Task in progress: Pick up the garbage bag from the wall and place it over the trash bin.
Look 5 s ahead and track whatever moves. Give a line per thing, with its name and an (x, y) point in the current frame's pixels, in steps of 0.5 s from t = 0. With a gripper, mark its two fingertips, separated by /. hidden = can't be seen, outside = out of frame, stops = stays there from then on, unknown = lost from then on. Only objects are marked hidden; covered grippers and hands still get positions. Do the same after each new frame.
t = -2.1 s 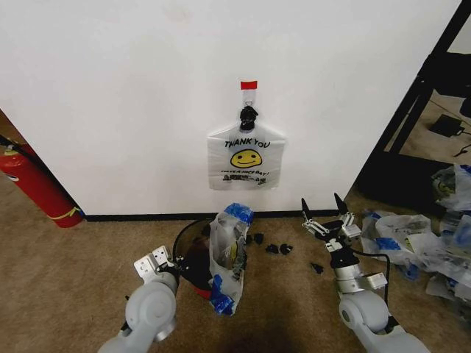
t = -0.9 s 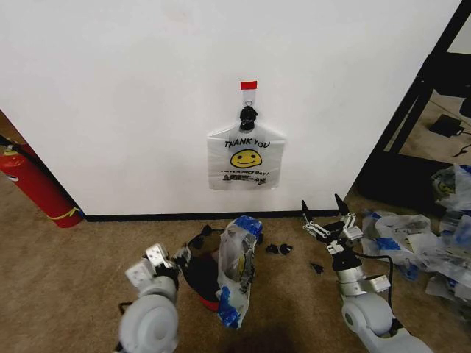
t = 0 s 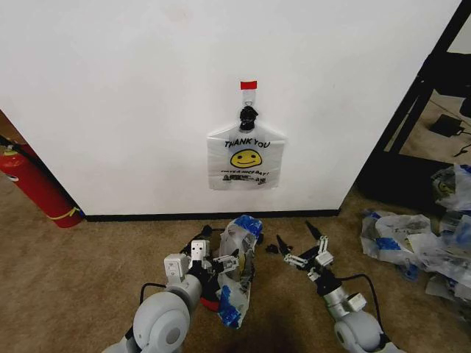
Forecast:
translucent plastic bag with blue handles: (237, 270) (237, 270) (237, 269) (233, 266) (232, 266) (231, 266) (229, 264) stops
robot's left gripper: (209, 250)/(237, 250) (215, 247)/(234, 246) (220, 245)/(224, 244) (209, 246)/(209, 246) (207, 248)/(208, 248) (205, 256)/(205, 256) (202, 252)/(202, 252) (194, 248)/(194, 248) (195, 249)/(195, 249) stops
robot's right gripper: (303, 225)/(278, 239) (293, 234)/(269, 250) (294, 235)/(271, 250) (286, 241)/(264, 254) (272, 244)/(251, 255) (273, 248)/(252, 257) (272, 248)/(251, 254) (270, 247)/(250, 254) (254, 248)/(234, 256) (254, 258)/(233, 265) (248, 255)/(236, 257)

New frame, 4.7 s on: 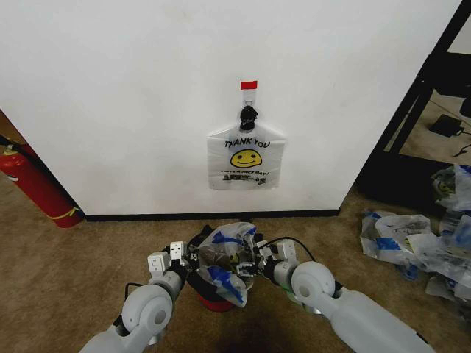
translucent plastic bag with blue handles: (227, 262) (228, 261) (230, 254) (233, 246) (232, 244) (236, 238) (238, 236) (234, 245) stops
red and black trash bin: (216, 268) (216, 268) (223, 256) (230, 243) (235, 243) (241, 236) (243, 234) (235, 242) stops
robot's left gripper: (198, 251)/(198, 251) (199, 250)/(199, 250) (210, 245)/(210, 245) (195, 226)/(195, 226) (182, 226)/(182, 226) (185, 228)/(190, 228) (179, 218)/(201, 232) (211, 218)/(227, 245) (208, 217)/(223, 244) (213, 222)/(222, 236) (218, 228)/(218, 229)
robot's right gripper: (251, 255)/(233, 260) (246, 257)/(239, 258) (247, 251)/(247, 251) (263, 237)/(263, 237) (272, 235)/(271, 235) (273, 228)/(273, 228) (276, 226)/(275, 226) (269, 227)/(268, 227) (266, 224)/(265, 224) stops

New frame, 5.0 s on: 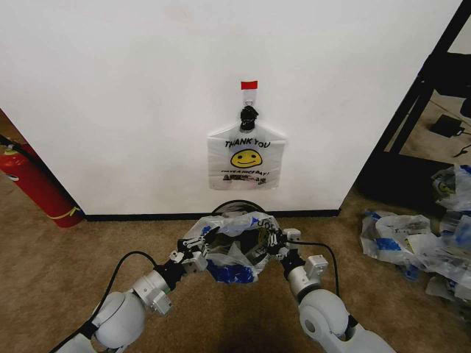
translucent plastic bag with blue handles: (233, 246) (231, 254) (229, 256) (230, 251) (238, 244) (248, 230) (252, 218) (249, 218) (248, 216) (248, 215) (249, 212)
red and black trash bin: (235, 239) (232, 250) (229, 256) (228, 255) (235, 246) (244, 231) (247, 218) (244, 218) (243, 217) (243, 215) (247, 210)
robot's left gripper: (218, 228)/(218, 229) (206, 211)/(206, 211) (196, 210)/(196, 210) (190, 208)/(192, 209) (188, 201)/(202, 212) (173, 213)/(200, 216) (208, 249)/(234, 252) (220, 244)/(243, 245) (228, 240)/(238, 241) (233, 243)/(233, 243) (218, 246)/(218, 246)
robot's right gripper: (269, 223)/(268, 223) (263, 224)/(262, 224) (255, 233)/(255, 233) (260, 223)/(260, 223) (266, 226)/(266, 226) (279, 221)/(279, 221) (280, 216)/(280, 216) (276, 215)/(276, 215) (275, 214)/(275, 213) (275, 213)/(275, 213) (282, 206)/(282, 206)

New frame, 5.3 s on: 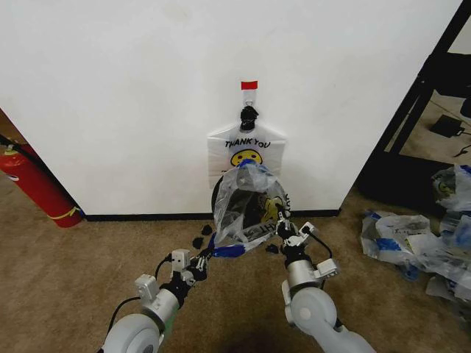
translucent plastic bag with blue handles: (249, 209) (244, 207) (241, 213) (240, 217) (239, 221) (241, 224) (240, 232) (234, 243) (230, 246) stops
red and black trash bin: (249, 206) (244, 208) (242, 215) (241, 219) (240, 223) (242, 226) (241, 233) (235, 244) (230, 246) stops
robot's left gripper: (210, 246)/(211, 246) (201, 235)/(201, 235) (191, 228)/(191, 228) (189, 233)/(189, 233) (175, 231)/(188, 232) (146, 232)/(173, 236) (163, 200)/(188, 203) (199, 211)/(219, 215) (195, 212)/(216, 217) (200, 212)/(211, 213) (204, 213)/(205, 213)
robot's right gripper: (281, 207)/(281, 207) (274, 209)/(274, 209) (275, 215)/(275, 215) (274, 216)/(273, 216) (272, 220)/(272, 220) (281, 213)/(281, 213) (275, 222)/(275, 222) (268, 226)/(267, 226) (263, 227)/(263, 227) stops

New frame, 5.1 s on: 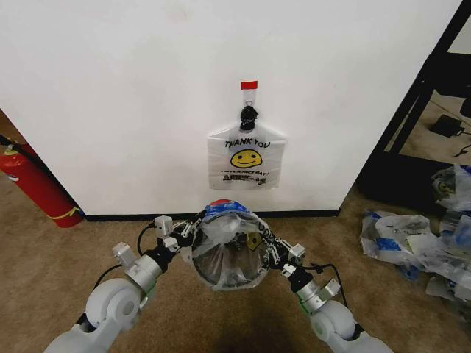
translucent plastic bag with blue handles: (228, 247) (228, 249) (228, 251) (240, 241) (239, 233) (229, 232) (221, 234) (218, 240) (211, 239) (203, 244) (200, 246)
red and black trash bin: (229, 246) (228, 250) (228, 254) (238, 243) (237, 237) (227, 237) (220, 239) (216, 243) (210, 243) (202, 248) (199, 250)
robot's left gripper: (204, 213)/(204, 213) (199, 211)/(199, 211) (190, 208)/(193, 208) (173, 199)/(190, 201) (207, 223)/(235, 239) (211, 234)/(235, 237) (213, 241)/(220, 246) (218, 241)/(218, 241) (211, 242)/(211, 242) (206, 240)/(206, 240) (199, 240)/(199, 240)
robot's right gripper: (262, 228)/(261, 228) (254, 245)/(254, 246) (259, 237)/(259, 237) (272, 231)/(272, 231) (268, 227)/(268, 227) (258, 226)/(257, 226) (251, 225)/(251, 225) (245, 228)/(245, 228) (241, 227)/(240, 227) (233, 231)/(233, 232) (233, 233)/(233, 233)

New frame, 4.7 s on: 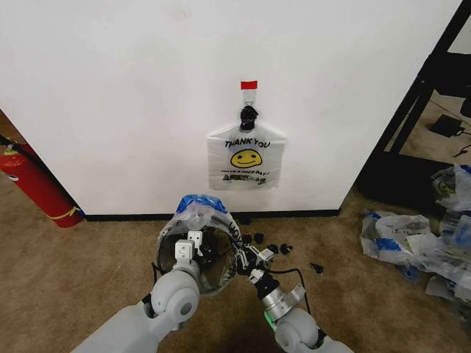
translucent plastic bag with blue handles: (199, 246) (200, 246) (197, 249) (195, 253) (195, 254) (194, 256) (193, 257) (192, 259) (190, 258) (190, 256) (194, 255)
red and black trash bin: (198, 251) (199, 249) (196, 252) (194, 255) (194, 256) (193, 258) (192, 259) (191, 261) (190, 261) (189, 260) (193, 258)
robot's left gripper: (204, 241)/(204, 241) (193, 242)/(194, 242) (200, 239)/(200, 239) (192, 238)/(192, 238) (208, 238)/(208, 238) (192, 240)/(192, 240) (203, 250)/(203, 250) (213, 245)/(213, 245) (200, 253)/(200, 253) (214, 243)/(214, 243) (214, 257)/(214, 257)
robot's right gripper: (232, 233)/(231, 233) (233, 233)/(233, 233) (227, 238)/(227, 238) (229, 237)/(229, 237) (225, 241)/(224, 242) (231, 240)/(231, 240) (230, 239)/(230, 239) (225, 242)/(225, 242) (227, 236)/(227, 236) (223, 243)/(223, 243) (227, 236)/(227, 236)

